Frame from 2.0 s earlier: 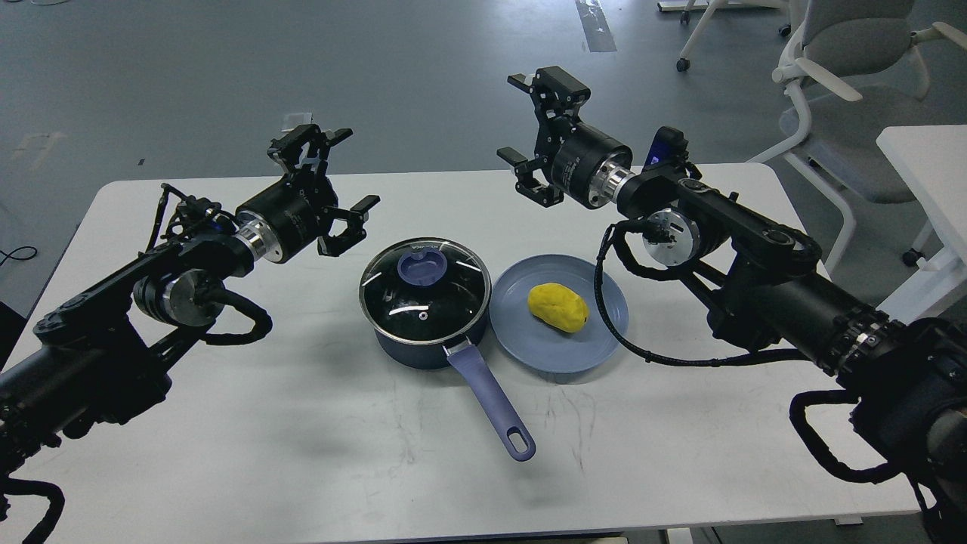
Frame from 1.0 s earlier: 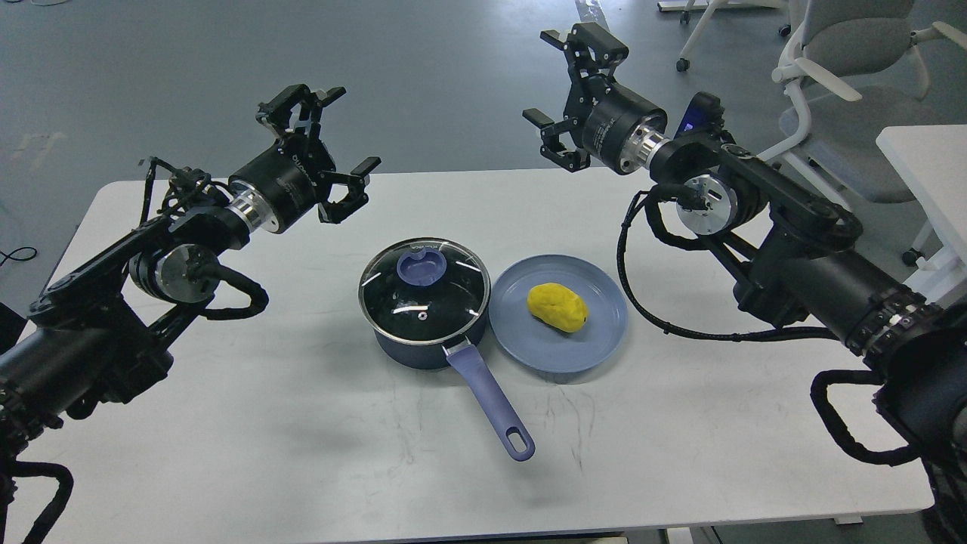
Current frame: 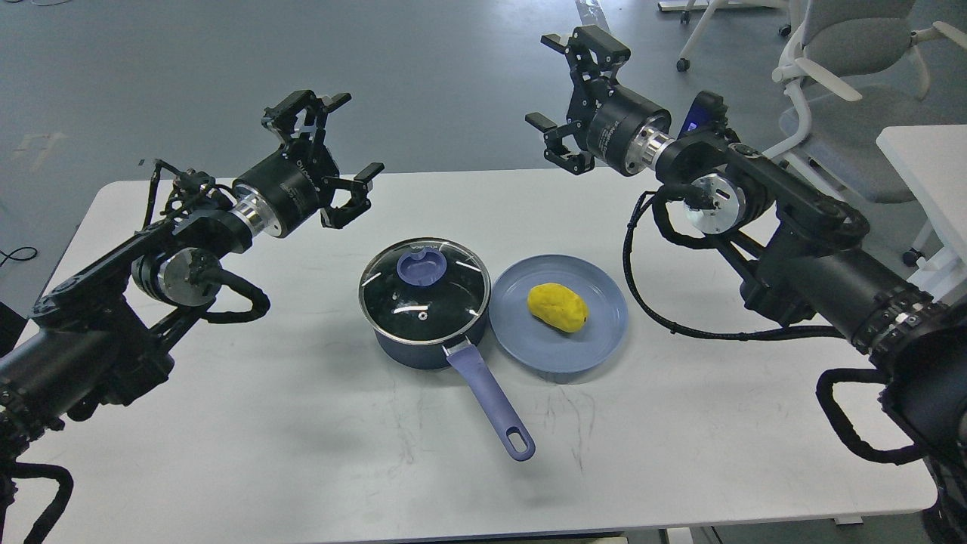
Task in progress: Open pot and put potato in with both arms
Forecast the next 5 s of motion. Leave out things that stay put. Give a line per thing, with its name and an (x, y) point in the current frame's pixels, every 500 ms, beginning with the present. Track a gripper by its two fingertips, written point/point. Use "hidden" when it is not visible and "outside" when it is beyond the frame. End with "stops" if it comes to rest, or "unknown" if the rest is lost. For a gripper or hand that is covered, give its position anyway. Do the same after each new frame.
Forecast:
glass pot lid with blue knob: (425, 289) (425, 289) (425, 289) (425, 289) (425, 289) (425, 289) (425, 289) (425, 289) (429, 285) (438, 265) (402, 205)
robot's left gripper: (336, 95)/(369, 157) (341, 88)/(365, 151) (354, 60)/(365, 117) (301, 36)/(311, 89) (458, 212)/(419, 169) (451, 278)/(419, 225) (446, 293)/(415, 243) (450, 290)/(420, 246) (447, 269)/(438, 255) (454, 264)/(445, 250) (417, 168)/(417, 168)
robot's right gripper: (547, 42)/(531, 114) (570, 38)/(549, 110) (621, 52)/(591, 119) (639, 74)/(609, 139) (693, 67)/(658, 131) (707, 80)/(672, 142) (708, 79)/(673, 141) (720, 86)/(686, 148) (720, 91)/(686, 152) (716, 99)/(684, 160) (710, 80)/(676, 143)

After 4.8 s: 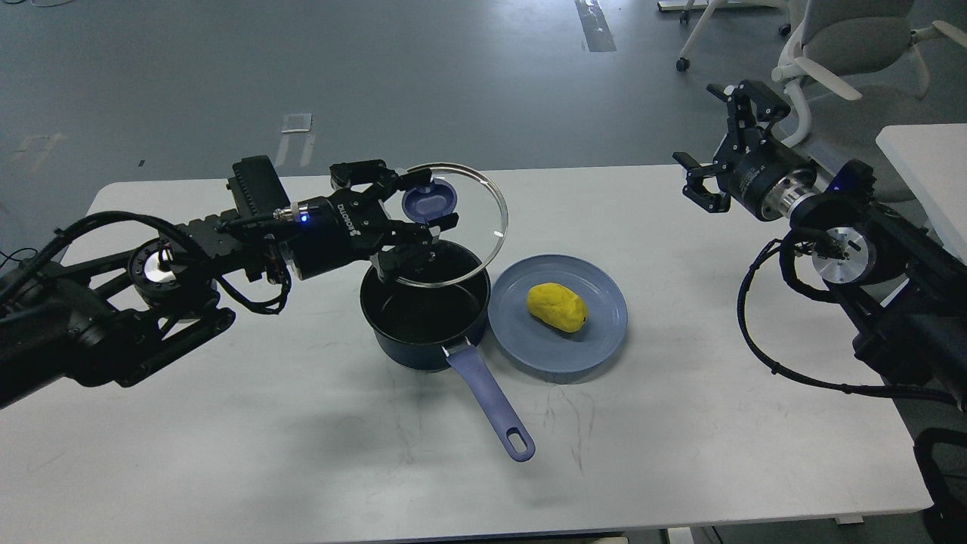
glass pot lid with blue knob: (441, 224) (333, 173) (222, 275) (242, 318) (261, 334) (258, 334) (270, 340) stops
robot's left gripper: (448, 196)/(448, 196) (320, 136)/(320, 136) (220, 239)/(220, 239) (243, 287)/(243, 287) (265, 300)/(265, 300) (264, 302)/(263, 301) (284, 321)/(241, 294) (244, 215)/(193, 203) (181, 62)/(166, 104) (231, 56)/(263, 129) (259, 90)/(288, 160)
robot's right gripper: (712, 90)/(679, 152) (706, 80)/(672, 143) (703, 83)/(670, 145) (708, 81)/(675, 144) (709, 86)/(676, 148) (709, 86)/(676, 149) (710, 84)/(677, 146) (710, 77)/(676, 140) (690, 84)/(661, 147) (635, 94)/(639, 152) (566, 235)/(608, 244)

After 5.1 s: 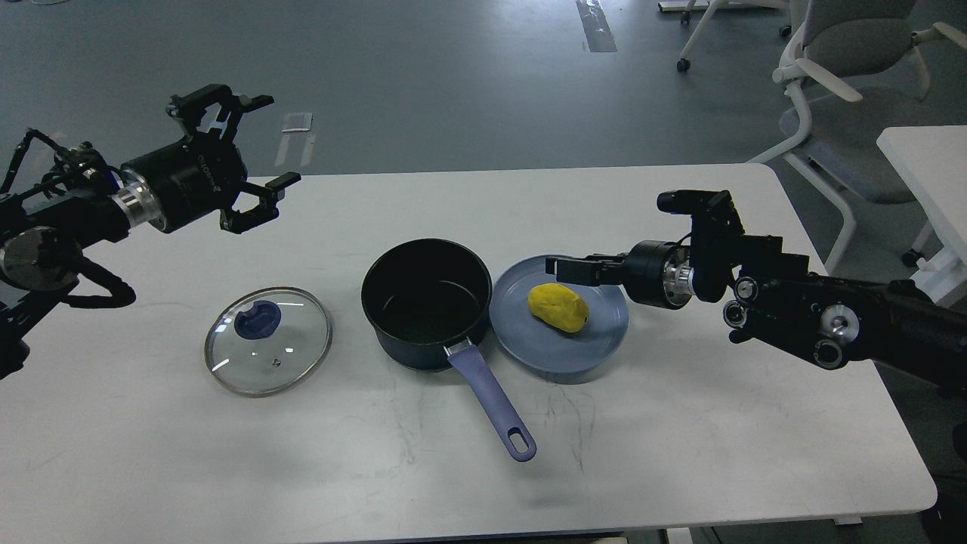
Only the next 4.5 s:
yellow potato: (558, 307) (558, 307) (553, 305) (550, 305) (530, 274) (480, 202) (412, 197) (429, 259) (454, 288) (455, 289)
robot's left gripper: (258, 97)/(287, 166) (255, 95)/(286, 164) (246, 96)/(279, 164) (251, 99)/(283, 167) (256, 103)/(288, 171) (258, 103)/(290, 171) (253, 101)/(286, 168) (239, 101)/(275, 168) (237, 100)/(272, 168) (256, 85)/(296, 152)
robot's right gripper: (550, 267)/(593, 265) (551, 296)/(589, 284) (547, 309)/(560, 304) (551, 309)/(551, 309) (548, 292)/(548, 292) (531, 165)/(531, 165) (409, 196)/(409, 196) (402, 271)/(444, 236) (389, 246)/(438, 221) (482, 4)/(493, 71)

